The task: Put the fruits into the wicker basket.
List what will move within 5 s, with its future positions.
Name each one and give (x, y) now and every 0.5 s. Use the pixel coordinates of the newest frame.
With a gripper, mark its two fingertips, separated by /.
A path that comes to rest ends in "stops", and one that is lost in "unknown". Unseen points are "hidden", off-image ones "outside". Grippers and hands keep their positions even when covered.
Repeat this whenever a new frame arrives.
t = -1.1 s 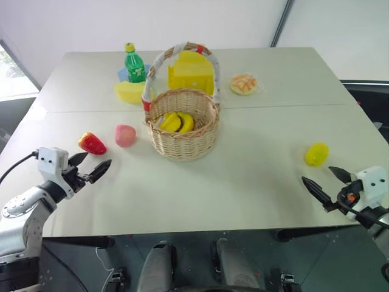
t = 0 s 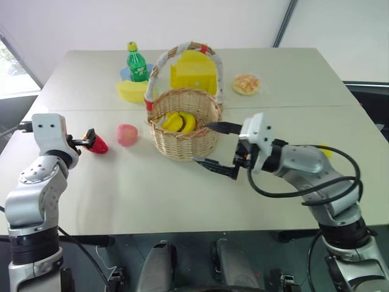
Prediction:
red-yellow mango: (92, 144) (92, 143) (91, 143) (116, 127) (181, 112) (202, 120) stops
pink peach: (125, 136) (125, 136) (125, 136) (125, 136) hidden (125, 136) (125, 135) (130, 133) (156, 126) (181, 120) (198, 119)
left gripper: (78, 130)/(92, 129) (81, 134)/(96, 136) (83, 135)/(99, 139) (111, 119)/(130, 124) (170, 96)/(188, 110) (139, 98)/(160, 113) (101, 123)/(124, 130) (123, 126)/(142, 136) (152, 115)/(170, 131) (181, 104)/(198, 125) (214, 110)/(228, 138)
right gripper: (193, 158)/(204, 125) (185, 165)/(196, 131) (181, 168)/(194, 134) (185, 162)/(197, 129) (192, 150)/(207, 118) (194, 151)/(209, 118) (185, 155)/(199, 120) (187, 155)/(202, 122) (217, 150)/(236, 122) (247, 145)/(271, 123) (289, 145)/(318, 131)

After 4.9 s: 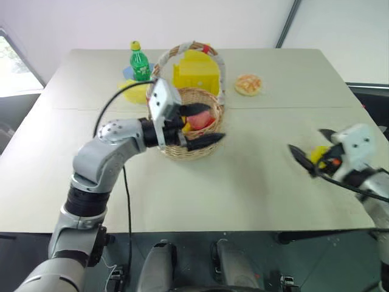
red-yellow mango: (202, 123) (202, 123) (202, 123) (202, 123) hidden (202, 123) (200, 123) (204, 120) (258, 99) (308, 111) hidden
pink peach: (198, 119) (196, 119) (194, 119) (194, 119) (194, 119) (198, 118) (191, 119) (197, 117) (250, 93) (303, 107) (308, 108)
yellow lemon: (317, 155) (318, 155) (320, 155) (257, 122) (188, 100) (172, 131) (166, 131) (174, 128) (226, 102) (280, 107) (284, 107)
wicker basket: (187, 111) (184, 112) (181, 112) (181, 112) (181, 112) (181, 112) (177, 112) (183, 109) (243, 81) (302, 96) (307, 96)
bunch of yellow bananas: (176, 123) (174, 123) (171, 122) (171, 122) (171, 122) (171, 122) (168, 122) (173, 120) (226, 92) (283, 101) (288, 102)
left gripper: (211, 107)/(226, 134) (222, 122)/(235, 151) (232, 137)/(243, 167) (181, 120)/(195, 144) (148, 121)/(167, 142) (151, 117)/(170, 137) (165, 114)/(183, 136) (167, 115)/(185, 137) (174, 114)/(192, 136) (179, 113)/(197, 135) (153, 126)/(172, 142)
right gripper: (288, 144)/(318, 130) (297, 148)/(321, 136) (307, 151)/(323, 142) (243, 126)/(261, 110) (178, 108)/(194, 92) (184, 118)/(202, 89) (205, 100)/(227, 90) (214, 92)/(223, 91) (275, 84)/(281, 72) (332, 99)/(339, 94) (308, 119)/(325, 111)

